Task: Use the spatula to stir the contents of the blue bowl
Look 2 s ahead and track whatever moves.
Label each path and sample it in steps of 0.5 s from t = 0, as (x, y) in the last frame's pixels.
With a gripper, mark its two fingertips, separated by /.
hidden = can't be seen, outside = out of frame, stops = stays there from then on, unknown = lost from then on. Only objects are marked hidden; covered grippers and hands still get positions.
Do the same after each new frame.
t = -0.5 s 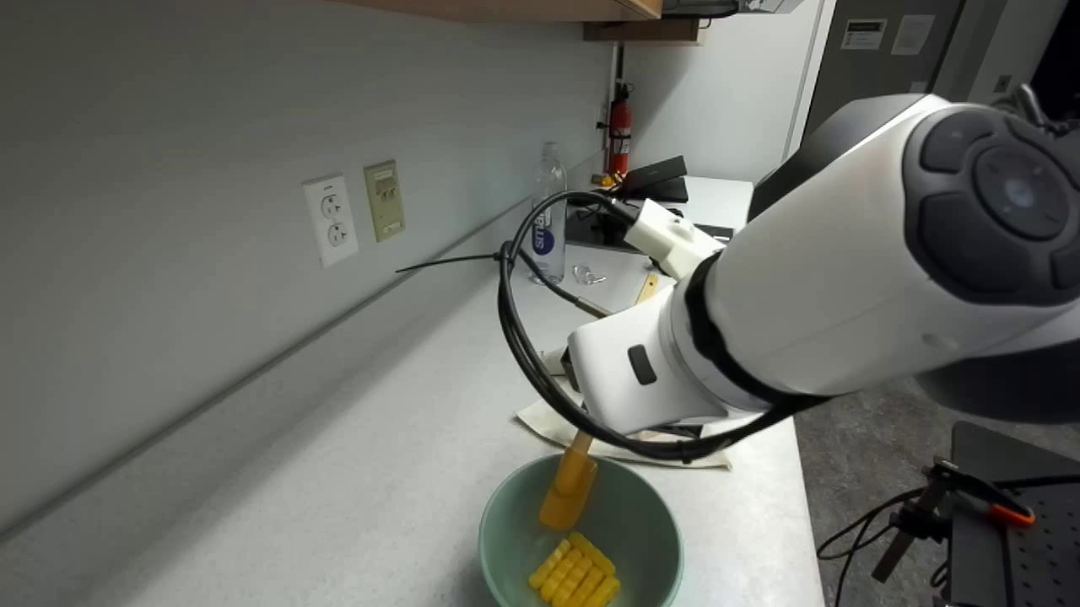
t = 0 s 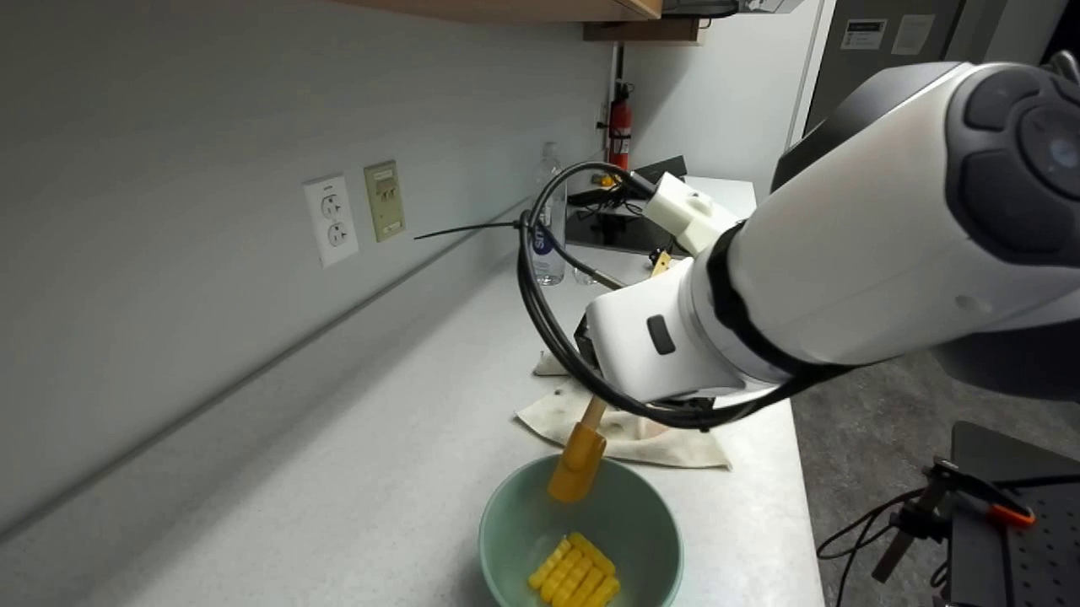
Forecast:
yellow spatula with wooden handle: (604, 390) (601, 396) (597, 402) (596, 411) (594, 419)
gripper: (597, 379)/(611, 388) (599, 379)/(613, 387) (588, 389)/(603, 398) (582, 399)/(597, 408) (584, 401)/(598, 412)

